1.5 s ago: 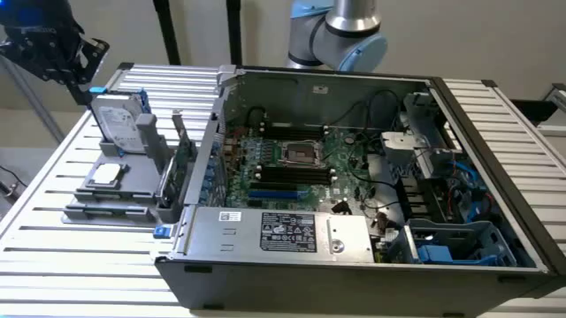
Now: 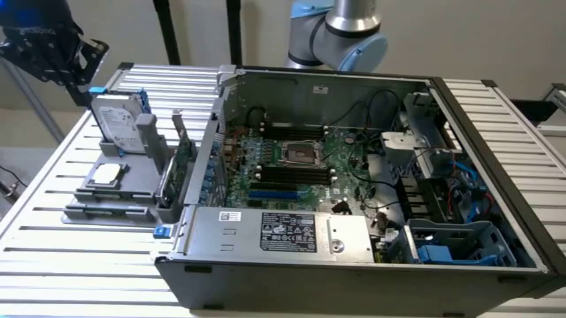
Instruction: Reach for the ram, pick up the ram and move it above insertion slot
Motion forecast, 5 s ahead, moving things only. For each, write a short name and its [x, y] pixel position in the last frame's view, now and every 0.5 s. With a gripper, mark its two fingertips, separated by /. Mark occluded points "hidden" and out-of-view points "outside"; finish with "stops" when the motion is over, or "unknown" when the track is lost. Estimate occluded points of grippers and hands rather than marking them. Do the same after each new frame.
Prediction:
gripper: [86, 104]/[86, 104] [82, 111]/[82, 111] [77, 124]/[77, 124] [76, 133]/[76, 133] [76, 142]/[75, 142] [77, 149]/[76, 149] [78, 150]/[77, 150] stops

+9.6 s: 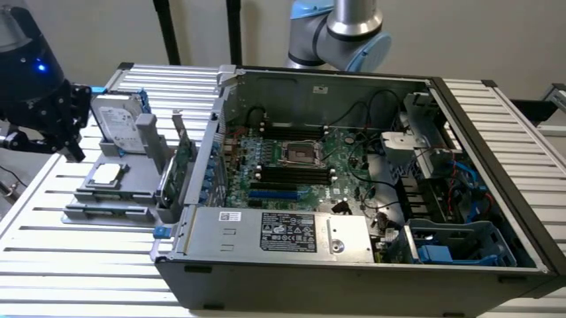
gripper: [78, 160]/[77, 160] [78, 161]/[78, 161] [79, 161]/[79, 162] [80, 162]/[80, 162] [81, 160]/[78, 164] [86, 157]/[77, 170] [89, 161]/[80, 175] [92, 165]/[82, 179] [94, 170]/[85, 184] [97, 175]/[88, 189] [100, 179]/[90, 193]

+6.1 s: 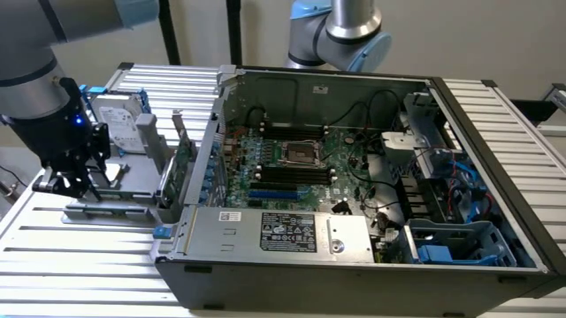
gripper: [104, 187]/[95, 201] [106, 191]/[98, 204] [108, 194]/[100, 208] [110, 197]/[102, 211] [112, 200]/[104, 214] [113, 202]/[106, 216] [114, 203]/[107, 217] stops

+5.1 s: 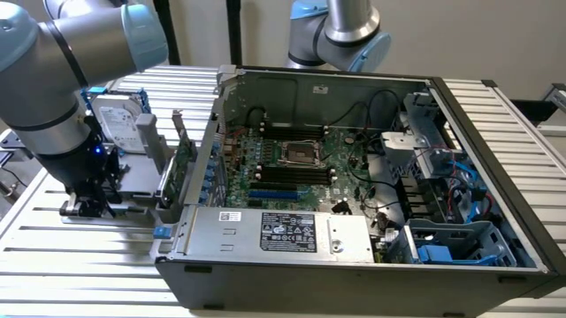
green RAM stick: [106, 211] [106, 211] [106, 211] [106, 211] [106, 210] [104, 207] [103, 203] [101, 200] [100, 195] [98, 187] [96, 179]
gripper: [116, 206]/[110, 219] [116, 206]/[110, 219] [113, 211]/[112, 214] [113, 212]/[112, 214] [113, 212]/[112, 214] [113, 211]/[112, 213] [111, 209]/[110, 211] [108, 205]/[107, 207] [104, 198]/[103, 200] [102, 190]/[101, 192] [102, 181]/[101, 183]

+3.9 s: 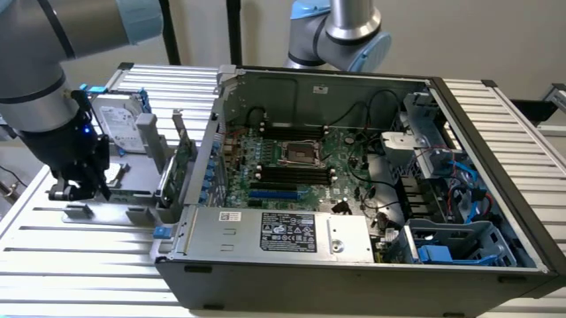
green RAM stick: [100, 197] [98, 189] [96, 180] [94, 172] [93, 162] [96, 153] [104, 145] [119, 140] [135, 136] [151, 134] [168, 131]
gripper: [105, 200]/[104, 201] [102, 192]/[101, 193] [102, 183]/[101, 185] [101, 173]/[100, 175] [101, 163]/[100, 165] [104, 152]/[103, 154] [116, 146]/[115, 147] [132, 141]/[131, 142] [147, 135]/[147, 137] [164, 131]/[163, 133] [180, 130]/[180, 131]

